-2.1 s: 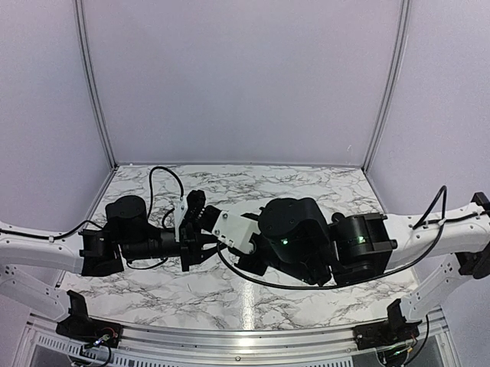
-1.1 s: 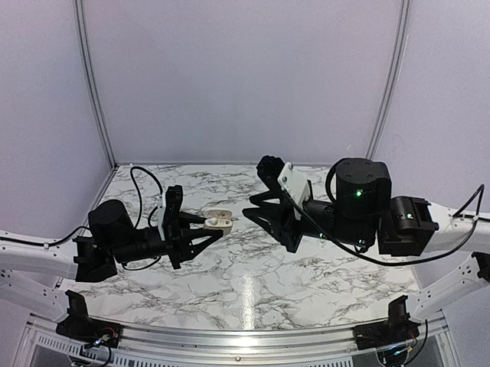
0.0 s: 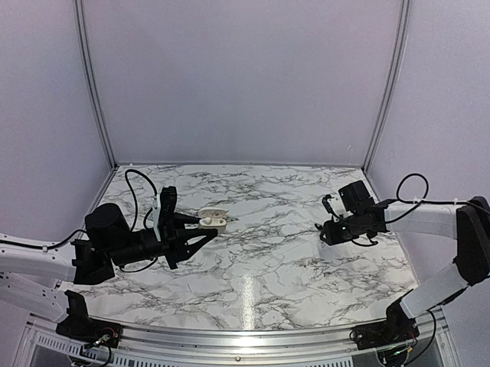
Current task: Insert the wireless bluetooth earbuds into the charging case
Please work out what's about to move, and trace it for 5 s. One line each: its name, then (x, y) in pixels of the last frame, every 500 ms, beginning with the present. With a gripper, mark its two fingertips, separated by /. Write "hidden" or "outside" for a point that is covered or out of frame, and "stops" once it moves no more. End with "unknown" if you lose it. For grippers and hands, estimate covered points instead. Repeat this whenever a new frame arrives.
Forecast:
white earbud: (322, 244) hidden hidden hidden hidden hidden hidden hidden (285, 258) (290, 256) (291, 259)
robot's right gripper: (321, 238)/(328, 236) (320, 240)/(328, 238) (321, 242)/(328, 240) (314, 244)/(318, 242) (298, 244)/(303, 243) (281, 265)/(286, 263) (273, 262)/(283, 258) (277, 264)/(284, 260) (285, 260)/(291, 257) stops

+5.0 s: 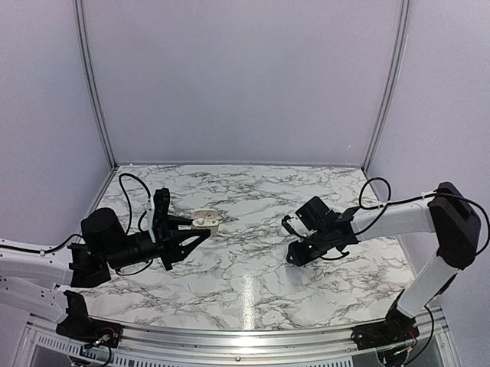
white charging case: (205, 222) (205, 222) (206, 228) (207, 235) (209, 237) (214, 229) (218, 225) (220, 225) (221, 227) (221, 228) hidden
white earbud: (199, 222) (199, 222) (200, 228) (200, 236) (202, 237) (207, 230) (212, 225) (215, 224) (215, 226) hidden hidden
white earbud: (291, 258) (291, 261) (283, 241) (274, 217) (269, 203) hidden hidden hidden hidden hidden hidden
robot's left gripper: (205, 224)/(208, 231) (205, 224)/(208, 231) (206, 227)/(209, 235) (203, 237)/(204, 247) (213, 234)/(215, 244) (215, 229)/(217, 237) (218, 228)/(221, 235) (220, 228)/(223, 235) stops
robot's right gripper: (288, 260)/(295, 257) (290, 262)/(294, 260) (290, 252)/(294, 251) (277, 213)/(280, 210) (258, 205)/(261, 200) (246, 219)/(249, 213) (239, 211)/(243, 205) (234, 216)/(237, 210) (232, 217)/(235, 210) (232, 219)/(235, 213) (232, 221)/(235, 215)

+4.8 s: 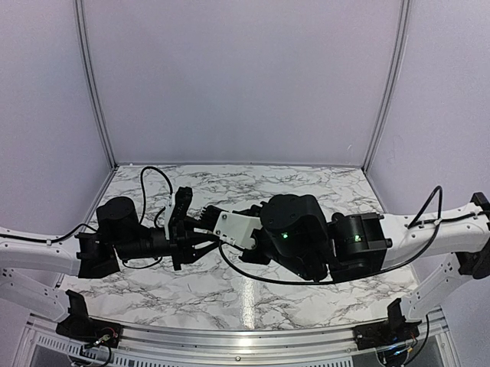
white charging case: hidden hidden hidden hidden hidden (223, 231) (223, 230) (223, 230) (222, 227) (221, 219) (221, 215)
robot's left gripper: (221, 231)/(223, 239) (221, 232)/(224, 239) (222, 232)/(224, 240) (222, 233)/(224, 240) (222, 235)/(224, 242) (222, 235)/(224, 242) (221, 233)/(224, 240) (222, 234)/(224, 242) (223, 230)/(225, 238) (223, 223)/(225, 231) (221, 218)/(224, 226)
robot's right gripper: (233, 221)/(235, 214) (232, 222)/(234, 215) (229, 226)/(232, 219) (232, 226)/(234, 219) (230, 229)/(232, 223) (230, 230)/(231, 224) (229, 228)/(231, 221) (227, 230)/(228, 224) (226, 229)/(228, 220) (218, 230)/(223, 213) (235, 203)/(245, 180)

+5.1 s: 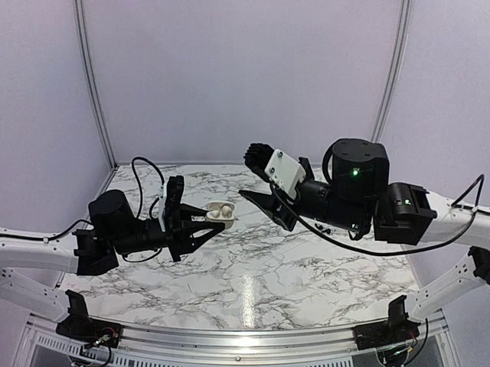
white charging case: (220, 215) (220, 218) (220, 218) (220, 217) (220, 217) (221, 217) (222, 219) (221, 222) (206, 199) (192, 196) (190, 200)
robot's left gripper: (220, 217)/(223, 225) (221, 220)/(222, 230) (221, 221)/(222, 230) (221, 220)/(223, 229) (222, 221)/(223, 230) (221, 220)/(223, 229) (222, 222)/(223, 231) (221, 223)/(223, 231) (202, 198)/(207, 200) (189, 198)/(193, 195) (190, 203)/(195, 200)
robot's right gripper: (240, 193)/(252, 172) (235, 208)/(245, 186) (233, 216)/(241, 194) (234, 211)/(244, 189) (228, 213)/(236, 193) (226, 225)/(234, 191) (217, 240)/(225, 205) (220, 236)/(223, 215) (240, 217)/(247, 194) (266, 203)/(282, 181) (272, 191)/(295, 173)

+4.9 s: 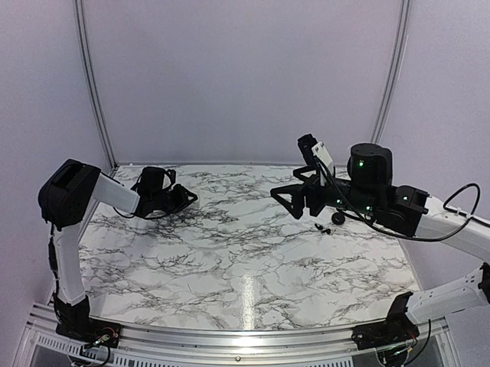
round black charging case: (338, 219) (338, 219) (338, 219) (338, 219) (337, 218) (335, 217) (330, 217) (329, 217) (329, 215) (317, 193) (277, 205)
robot's left gripper: (191, 201)/(195, 198) (183, 206)/(194, 199) (156, 192)/(179, 181) (149, 185)/(173, 176) (150, 188)/(174, 180) (152, 189)/(176, 180) (154, 190)/(177, 182) (154, 190)/(178, 182) (155, 190)/(179, 182) (162, 181)/(183, 175) (201, 197)/(218, 196)
robot's right gripper: (272, 192)/(294, 173) (286, 183)/(308, 172) (312, 189)/(335, 187) (336, 211)/(358, 213) (333, 217)/(349, 219) (328, 214)/(342, 216) (320, 215)/(336, 215) (323, 218)/(338, 216) (326, 220)/(337, 218) (312, 188)/(324, 184) (270, 212)/(280, 199)

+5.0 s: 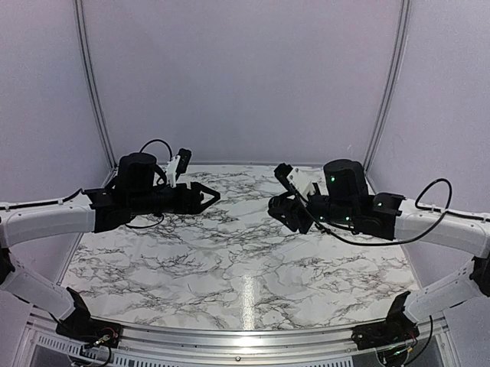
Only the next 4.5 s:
round black charging case: (276, 205) (263, 224) (263, 223) (263, 222) (263, 222) (262, 221) (251, 220) (248, 232) (249, 243) (249, 249)
robot's left gripper: (201, 197)/(218, 196) (226, 213)/(243, 214) (243, 215)/(259, 218) (250, 218)/(262, 220) (256, 218)/(265, 219) (259, 217)/(263, 218) (244, 216)/(247, 217) (242, 226)/(244, 229) (244, 237)/(246, 241) (245, 243)/(246, 248)
robot's right gripper: (270, 212)/(280, 199) (257, 233)/(266, 215) (257, 232)/(267, 213) (258, 230)/(269, 212) (258, 230)/(268, 212) (258, 229)/(269, 211) (264, 231)/(277, 206) (261, 256)/(263, 236) (256, 260)/(256, 243) (253, 255)/(253, 249)

